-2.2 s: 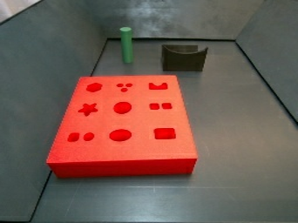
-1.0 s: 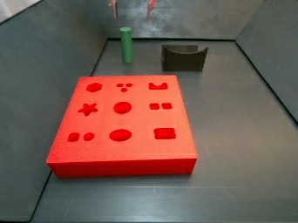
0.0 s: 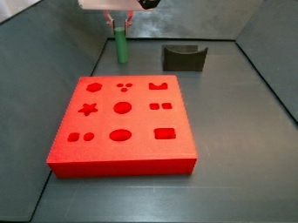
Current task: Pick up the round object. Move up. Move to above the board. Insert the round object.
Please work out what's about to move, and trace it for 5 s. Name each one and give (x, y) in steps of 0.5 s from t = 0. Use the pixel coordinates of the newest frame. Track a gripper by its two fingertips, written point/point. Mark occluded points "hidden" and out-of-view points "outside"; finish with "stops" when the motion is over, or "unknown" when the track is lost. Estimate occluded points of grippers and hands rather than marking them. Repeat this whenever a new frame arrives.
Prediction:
green cylinder: (121, 45) (122, 44) (122, 44) (121, 40) (115, 21) (111, 7) (111, 2) (118, 2) (129, 2) (139, 2) (143, 2)
gripper: (129, 35)/(113, 35) (127, 35)/(115, 35) (127, 35)/(115, 34) (128, 29)/(116, 28) (123, 9)/(110, 9) outside outside outside outside outside outside

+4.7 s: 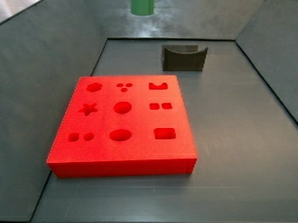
green cylinder: (142, 2) (143, 2) (147, 3) (149, 3) (152, 4) (147, 12) (128, 37) (121, 61) (118, 73) (116, 76) (115, 78)
gripper: outside outside outside outside outside outside (137, 22)/(113, 22) (133, 46)/(111, 45) (130, 59)/(107, 59) (128, 61)/(104, 62) (126, 62)/(103, 63)

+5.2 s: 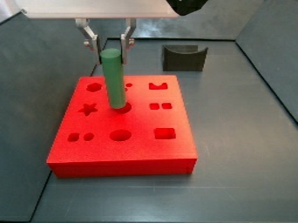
green cylinder: (114, 79) (112, 80) (110, 83) (109, 85) (109, 85) (109, 85) (109, 85) (109, 85) (111, 84) (114, 84) (116, 84)
gripper: (126, 62)/(103, 63) (124, 64)/(101, 65) (122, 68)/(99, 68) (121, 70)/(99, 70) (121, 70)/(99, 70) (121, 70)/(99, 70) (121, 70)/(99, 70) (121, 70)/(99, 70) (121, 70)/(99, 70) (127, 69)/(105, 70) (128, 69)/(106, 70)

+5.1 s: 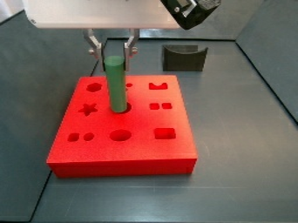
green cylinder: (116, 84) (116, 85) (116, 85) (117, 84) (118, 83) (115, 85) (117, 85) (124, 92) (121, 98) (120, 101) (127, 102)
gripper: (128, 69)/(106, 70) (128, 69)/(106, 70) (127, 70)/(105, 71) (128, 69)/(106, 71) (129, 66)/(108, 69) (126, 69)/(105, 71) (128, 69)/(106, 72) (135, 76)/(115, 78) (131, 83)/(111, 85) (129, 86)/(110, 89) (136, 86)/(117, 90)

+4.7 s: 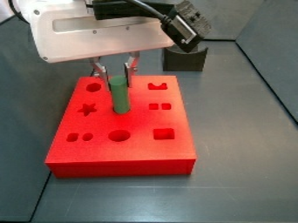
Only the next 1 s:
green cylinder: (121, 102) (131, 102) (138, 103)
red board with shaped holes: (122, 123) (133, 121) (139, 120)
gripper: (130, 86)/(111, 90) (141, 88)/(123, 91) (150, 89)/(132, 93)

